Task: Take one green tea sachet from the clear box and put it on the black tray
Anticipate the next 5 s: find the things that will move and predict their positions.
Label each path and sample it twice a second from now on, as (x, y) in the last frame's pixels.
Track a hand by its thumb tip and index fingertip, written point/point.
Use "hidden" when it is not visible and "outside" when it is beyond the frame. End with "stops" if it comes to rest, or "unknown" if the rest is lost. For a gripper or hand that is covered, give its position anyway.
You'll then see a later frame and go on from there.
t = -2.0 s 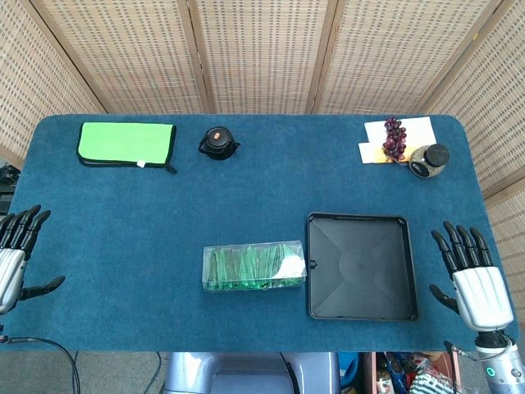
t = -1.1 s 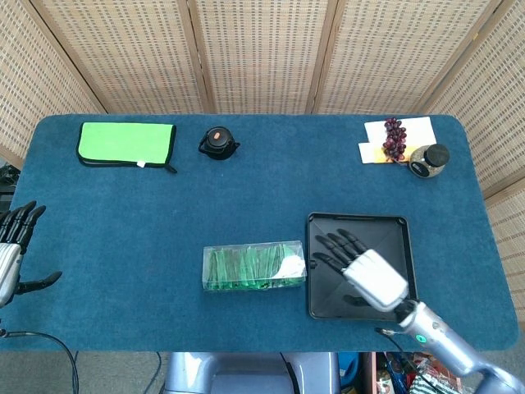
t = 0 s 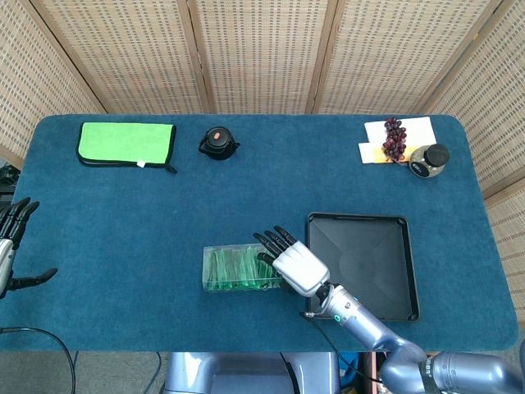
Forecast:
clear box with hinged lid: (253, 266) (253, 266) (253, 265) (253, 260) (253, 253) (253, 250) stops
left robot hand: (57, 269)/(39, 203) (53, 268)/(33, 200) (51, 266)/(30, 199) (49, 264)/(27, 197) (50, 264)/(29, 197) (51, 264)/(31, 197) (55, 266)/(35, 199) stops
right robot hand: (277, 279)/(258, 256) (261, 263)/(252, 250) (252, 248)/(245, 238) (238, 231)/(230, 218) (237, 221)/(229, 210) (234, 216)/(226, 204) (237, 230)/(218, 203) (247, 260)/(235, 244) (245, 263)/(233, 251) (237, 262)/(226, 251) (233, 263)/(223, 254)

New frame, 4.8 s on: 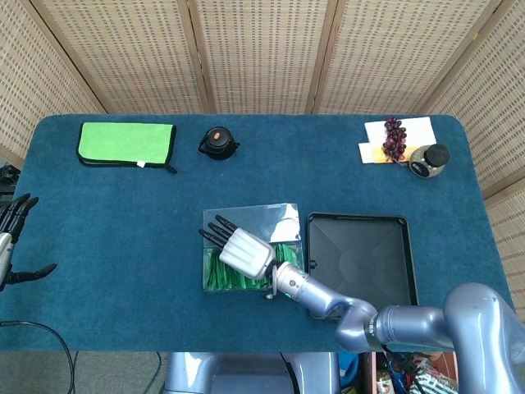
green tea sachet: (241, 268) (241, 268) (241, 268) (241, 268) (241, 268) (241, 268) (241, 268) (241, 264) (265, 246) (322, 223) (359, 237)
right robot hand: (233, 263)/(222, 254) (234, 263)/(225, 255) (235, 263)/(227, 257) (235, 263)/(228, 257) (235, 263)/(229, 258) (234, 263)/(229, 258) (233, 260)/(228, 256) (231, 252)/(226, 248) (260, 231)/(254, 225) (325, 205)/(320, 199) (372, 222)/(368, 216)

